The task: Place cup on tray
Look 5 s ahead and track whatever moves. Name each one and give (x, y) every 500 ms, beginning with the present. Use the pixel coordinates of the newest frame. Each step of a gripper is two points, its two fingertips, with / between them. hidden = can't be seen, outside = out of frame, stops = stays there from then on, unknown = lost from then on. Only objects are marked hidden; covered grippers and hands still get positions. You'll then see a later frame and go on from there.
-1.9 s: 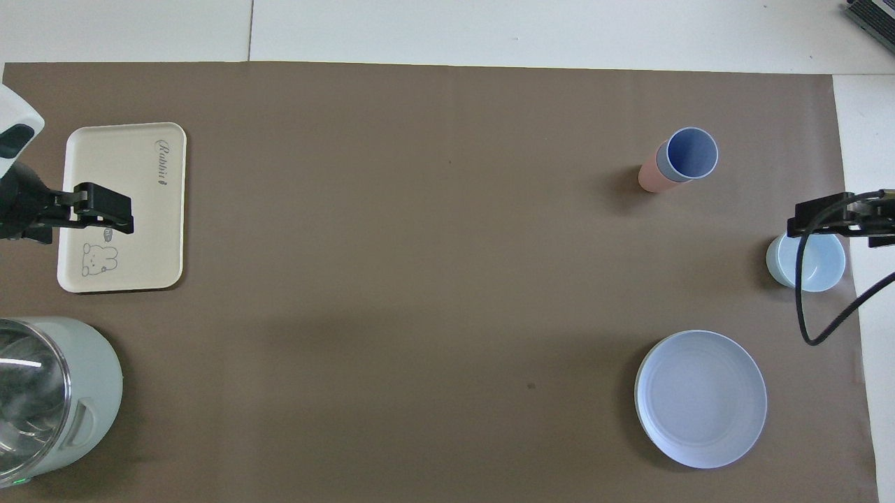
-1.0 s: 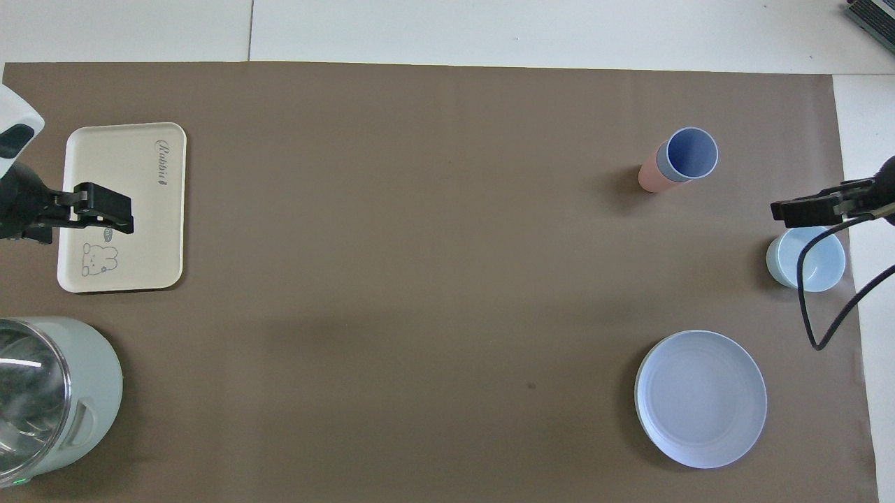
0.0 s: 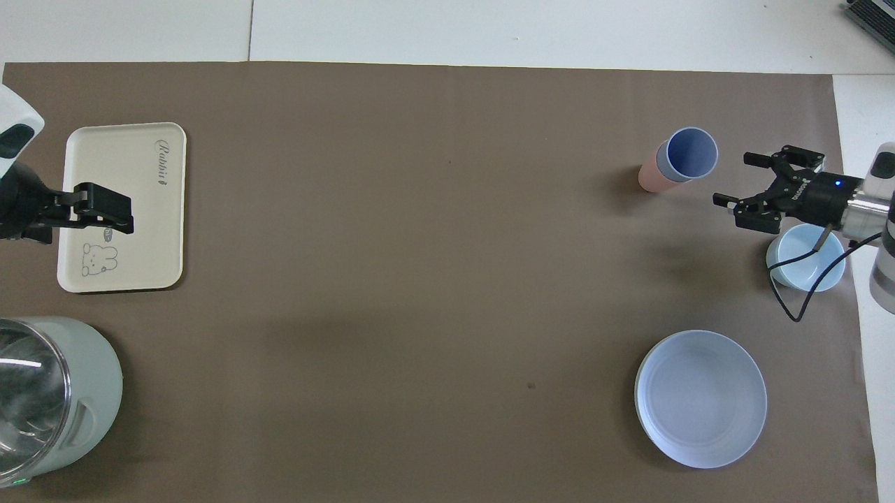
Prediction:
blue ribbed cup: (681, 159) (681, 159) (677, 155) (674, 157) (672, 157) (672, 138) (668, 125) (632, 143) (580, 169) (553, 190) (545, 191)
pink cup: (670, 166) (670, 166) (665, 165) (663, 165) (661, 165) (664, 152) (664, 143) (638, 163) (600, 196) (576, 218) (571, 221)
robot's left gripper: (126, 225)/(48, 235) (126, 225)/(48, 235) (126, 225)/(48, 235) (126, 225)/(48, 235) (126, 225)/(48, 235) (126, 225)/(48, 235) (137, 225)/(60, 234) (222, 203)/(162, 220) (351, 113)/(314, 160) (478, 127)/(444, 165) (528, 166)/(492, 195)
robot's right gripper: (744, 158)/(715, 196) (716, 153)/(688, 188) (694, 150)/(666, 184) (679, 148)/(651, 183) (667, 146)/(643, 177) (673, 125)/(643, 155) (675, 125)/(641, 157) (655, 142)/(615, 176) (611, 163)/(572, 202) (593, 180)/(556, 225) (586, 181)/(550, 226)

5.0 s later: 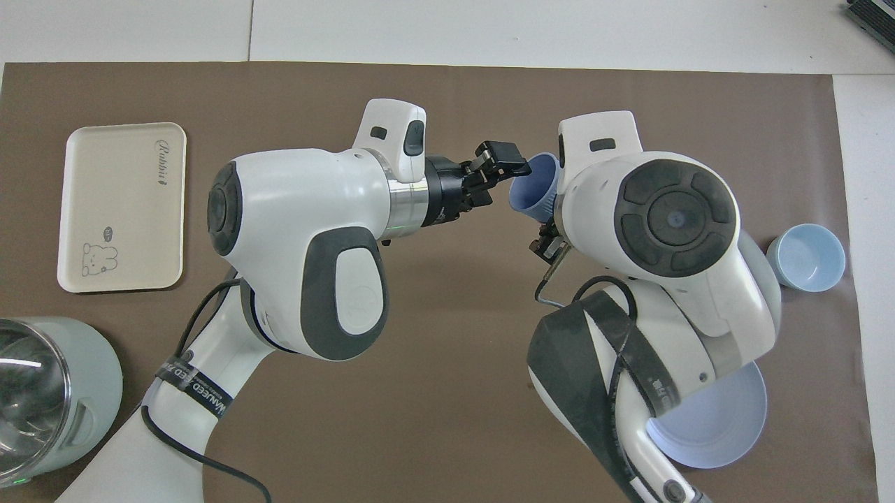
blue ribbed cup: (545, 191) (546, 192) (544, 192) (523, 180) (432, 129) (282, 99) (167, 140) (93, 174) (101, 186) (105, 194) (106, 195)
pink cup: (571, 221) (571, 222) (569, 223) (567, 222) (569, 206) (611, 163) (655, 140) (693, 128) (699, 145) (692, 155) (686, 159)
robot's left gripper: (525, 163)/(489, 192) (542, 195)/(518, 210) (525, 199)/(520, 201) (499, 179)/(495, 182) (402, 128)/(398, 132) (242, 93)/(238, 95) (94, 130)/(90, 130) (63, 170)/(59, 170) (70, 185)/(66, 184) (68, 180)/(48, 180) (74, 160)/(41, 157)
robot's right gripper: (586, 181)/(550, 227) (586, 181)/(550, 226) (582, 185)/(546, 229) (579, 184)/(543, 229) (589, 178)/(551, 223) (630, 137)/(585, 176) (680, 108)/(642, 140) (704, 108)/(673, 135) (711, 127)/(683, 154) (700, 137)/(674, 167) (696, 144)/(668, 175)

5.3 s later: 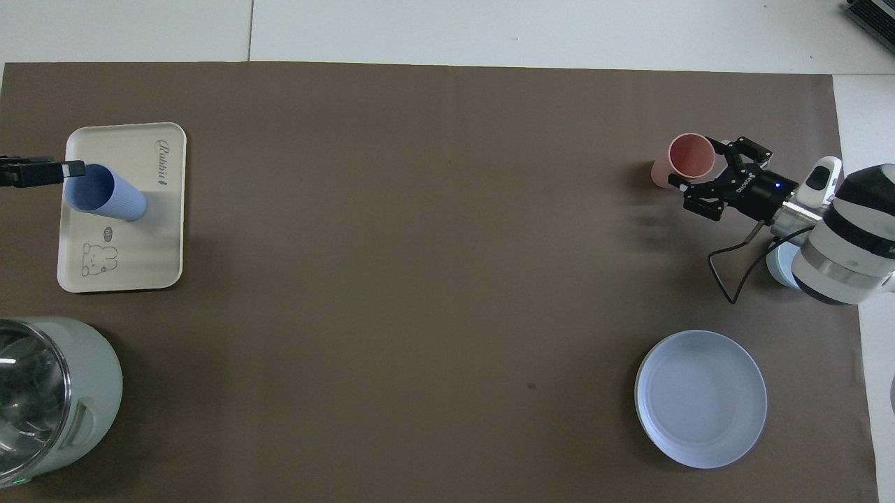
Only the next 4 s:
robot's left gripper: (78, 166)/(48, 163) (96, 176)/(55, 167) (124, 195)/(74, 191) (108, 220)/(51, 220) (132, 204)/(52, 206) (127, 200)/(47, 202) (108, 194)/(28, 200) (108, 195)/(28, 201) (108, 205)/(28, 211)
robot's right gripper: (701, 142)/(669, 176) (717, 123)/(678, 158) (772, 138)/(724, 175) (838, 183)/(772, 201) (885, 227)/(809, 226) (890, 254)/(811, 246) outside/(815, 250) (878, 269)/(796, 261) (887, 264)/(803, 256)

